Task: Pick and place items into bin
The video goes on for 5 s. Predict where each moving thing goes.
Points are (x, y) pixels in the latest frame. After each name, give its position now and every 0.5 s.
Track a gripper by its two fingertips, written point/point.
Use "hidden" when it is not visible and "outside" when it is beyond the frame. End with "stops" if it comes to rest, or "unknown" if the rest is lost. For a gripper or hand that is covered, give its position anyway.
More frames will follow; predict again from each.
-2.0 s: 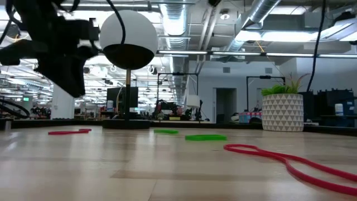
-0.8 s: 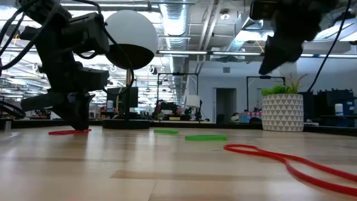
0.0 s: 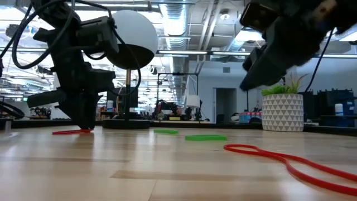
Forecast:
red rubber band: (73, 132) (75, 131) (76, 130) (19, 67) hidden hidden hidden hidden hidden hidden hidden
robot's left gripper: (92, 128)/(87, 130) (91, 134)/(87, 136) (81, 131)/(81, 131) (3, 52)/(3, 52) outside outside outside outside outside (44, 30)/(39, 29) (92, 41)/(89, 42)
robot's right gripper: (248, 83)/(243, 89) (243, 110)/(237, 116) (207, 79)/(204, 86) (209, 80)/(205, 87) (215, 77)/(210, 85) (215, 77)/(210, 85) (215, 77)/(210, 85) (215, 77)/(210, 85) (214, 76)/(211, 86) (257, 104)/(256, 115) outside

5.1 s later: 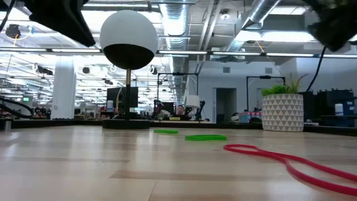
robot's left gripper: (93, 44)/(91, 45) (81, 51)/(78, 52) (81, 52)/(78, 52) (82, 51)/(79, 52) (82, 51)/(80, 51) (82, 51)/(80, 51) (82, 51)/(80, 51) (83, 51)/(80, 51) (87, 49)/(85, 49) (118, 41)/(117, 42) (135, 37)/(136, 37)
robot's right gripper: outside outside outside outside outside outside outside outside outside (205, 13)/(205, 13) (195, 35)/(195, 35)

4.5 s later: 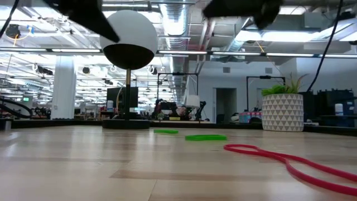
red rubber band: hidden hidden hidden (183, 70) (153, 71) (142, 57) (131, 41) (131, 45) (138, 45) (142, 50) (131, 47)
robot's left gripper: (118, 41)/(117, 42) (135, 37)/(136, 37) (153, 12)/(151, 10) (158, 2)/outside (156, 7)/outside (154, 1)/outside (147, 3)/outside outside (160, 8)/(152, 4) (159, 17)/(159, 17) (145, 21)/(145, 21)
robot's right gripper: (205, 13)/(205, 13) (195, 35)/(195, 35) (191, 25)/(191, 26) outside (146, 7)/(146, 7) outside outside outside outside (146, 2)/(146, 3) (151, 6)/(152, 15)

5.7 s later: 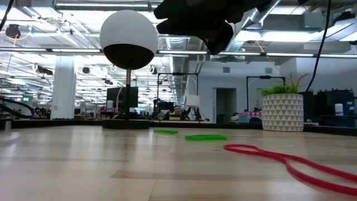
red rubber band: (298, 166) (298, 166) (298, 166) (298, 166) (298, 166) (298, 166) (298, 166) (298, 166) (300, 165) (197, 125) (136, 102)
robot's left gripper: outside outside outside outside outside (45, 13)/(36, 13) outside (81, 8)/(80, 5) (86, 9)/(85, 6) (88, 15)/(87, 12) (110, 36)/(107, 34)
robot's right gripper: (157, 17)/(159, 29) (155, 17)/(157, 29) (155, 18)/(157, 30) (153, 22)/(156, 33) (201, 39)/(202, 50) (253, 120)/(256, 122) (269, 130)/(273, 131) (267, 149)/(271, 149) (273, 167)/(274, 166) (202, 94)/(202, 94) (150, 65)/(150, 65)

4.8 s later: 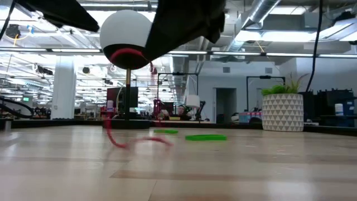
red rubber band: (134, 102) (137, 102) (139, 103) (128, 96) (125, 96) (125, 96) (128, 90) hidden hidden hidden hidden
robot's left gripper: (98, 29)/(97, 26) (125, 53)/(122, 51) (126, 49)/(122, 46) (131, 51)/(127, 47) (131, 51)/(129, 49) (130, 50)/(130, 50) (118, 59)/(118, 59) outside outside outside outside
robot's right gripper: (150, 59)/(150, 59) (151, 64)/(151, 64) (151, 65)/(151, 65) (135, 50)/(135, 50) (135, 47)/(135, 47) (136, 49)/(138, 50) (136, 54)/(145, 58) (135, 53)/(143, 60) (134, 55)/(143, 62) (133, 56)/(142, 62) (133, 58)/(142, 64)

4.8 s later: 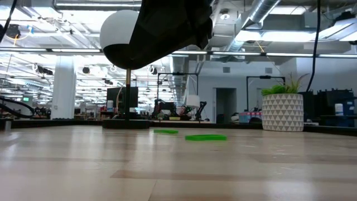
green rubber band: (206, 137) (206, 137) (206, 137) (206, 137) (206, 137) (206, 137) (197, 129) (174, 108) (152, 87) (148, 78) (144, 69)
robot's left gripper: outside outside (77, 44)/(70, 42) (93, 62)/(89, 62) (94, 63)/(91, 63) (95, 63)/(91, 63) (102, 64)/(99, 64) (137, 52)/(135, 46) (133, 58)/(132, 52) (136, 60)/(136, 54) (135, 66)/(135, 62)
robot's right gripper: (133, 57)/(142, 63) (139, 65)/(146, 69) (205, 103)/(206, 99) (209, 117)/(209, 116) (205, 133)/(206, 131) (200, 139)/(201, 137) (198, 147)/(199, 146) (156, 92)/(156, 92) (152, 78)/(152, 78) (140, 58)/(140, 58) (141, 58)/(141, 58)

